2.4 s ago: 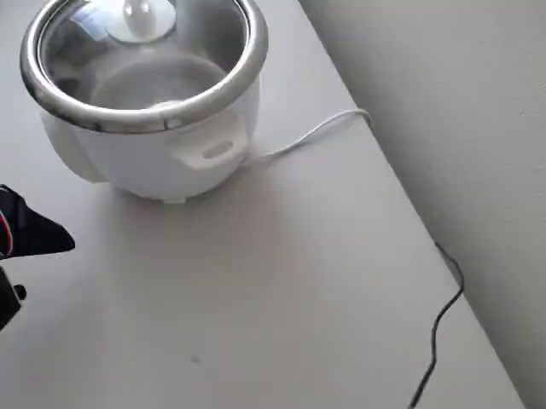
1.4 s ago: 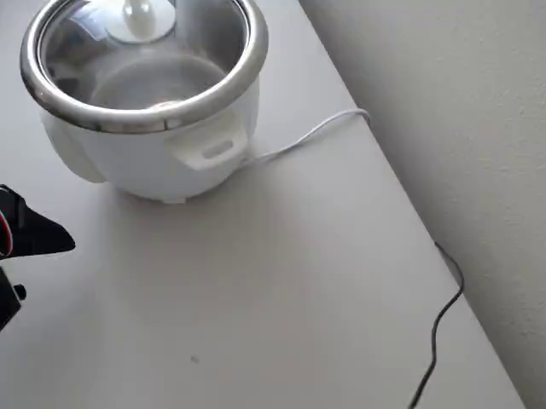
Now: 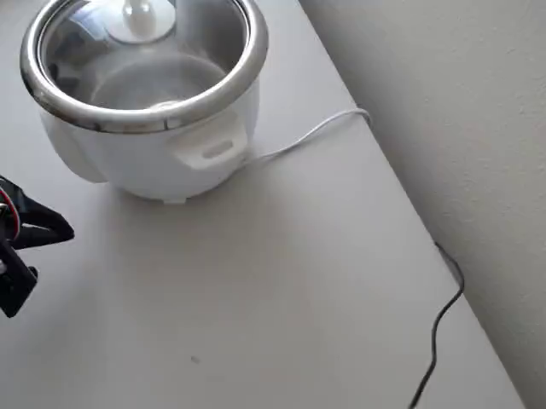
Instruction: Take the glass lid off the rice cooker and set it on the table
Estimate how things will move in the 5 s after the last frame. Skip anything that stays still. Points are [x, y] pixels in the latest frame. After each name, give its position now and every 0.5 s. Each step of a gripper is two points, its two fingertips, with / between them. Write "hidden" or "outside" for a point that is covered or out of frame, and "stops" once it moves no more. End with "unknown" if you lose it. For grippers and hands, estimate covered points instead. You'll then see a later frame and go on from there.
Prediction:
glass lid with white handle: [143, 39] [143, 39] [143, 39] [143, 39] [144, 40] [145, 44] [147, 49] [120, 52] [93, 56] [85, 115] [106, 259]
white rice cooker: [147, 90] [147, 90] [147, 90] [147, 90] [147, 91] [149, 94] [151, 97] [154, 102] [157, 107] stops
black robot gripper: [72, 230]/[73, 236] outside outside outside outside outside [154, 2]/[157, 11] [123, 2]/[126, 11] [93, 2]/[95, 10] [86, 66]/[87, 74] [112, 227]/[113, 234]

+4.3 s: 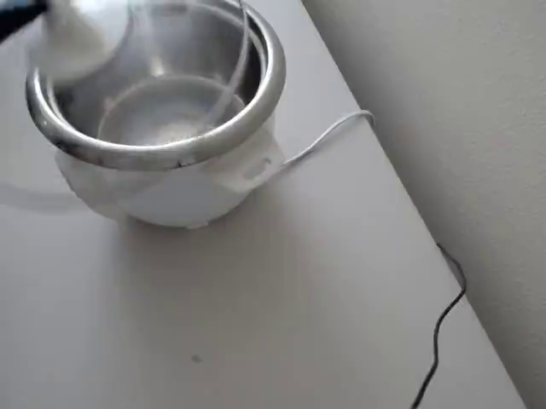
glass lid with white handle: [77, 58] [98, 202] [119, 345] [140, 336] [160, 327] [176, 333] [191, 338] [197, 341] [200, 343] stops
black robot gripper: [75, 2]/[77, 10] [102, 162]/[103, 170] [128, 323]/[129, 330] [154, 310]/[154, 319] [181, 297]/[178, 308] [191, 280]/[186, 317] [201, 263]/[193, 326] [207, 256]/[192, 323] [213, 253]/[188, 316] [207, 250]/[177, 306] [156, 250]/[138, 287]

